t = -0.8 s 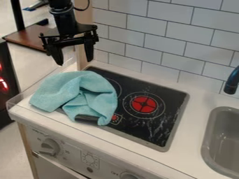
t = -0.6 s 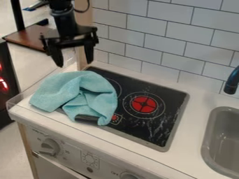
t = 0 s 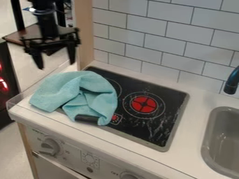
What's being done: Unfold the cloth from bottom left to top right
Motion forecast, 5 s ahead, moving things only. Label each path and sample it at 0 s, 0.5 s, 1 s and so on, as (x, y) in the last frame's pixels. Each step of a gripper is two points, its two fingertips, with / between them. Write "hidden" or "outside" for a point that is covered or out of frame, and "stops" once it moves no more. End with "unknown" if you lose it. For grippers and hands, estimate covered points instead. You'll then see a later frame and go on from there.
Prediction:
light blue cloth: (78, 95) (78, 95) (79, 95) (79, 95) (79, 95) (82, 95) (86, 94) (90, 91) (98, 86) (104, 88) (106, 89)
black robot gripper: (41, 69)/(72, 64) (21, 85)/(51, 79) (25, 92)/(49, 88) (29, 99)/(48, 96) (34, 103)/(43, 102) (37, 91)/(45, 90) (53, 74)/(59, 73) (86, 54)/(93, 52) (124, 55)/(130, 53) (143, 65)/(149, 64) (151, 76)/(159, 75)

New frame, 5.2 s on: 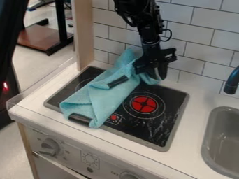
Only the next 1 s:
black robot gripper: (154, 80)/(163, 80) (148, 84)/(168, 78) (148, 70)/(173, 62)

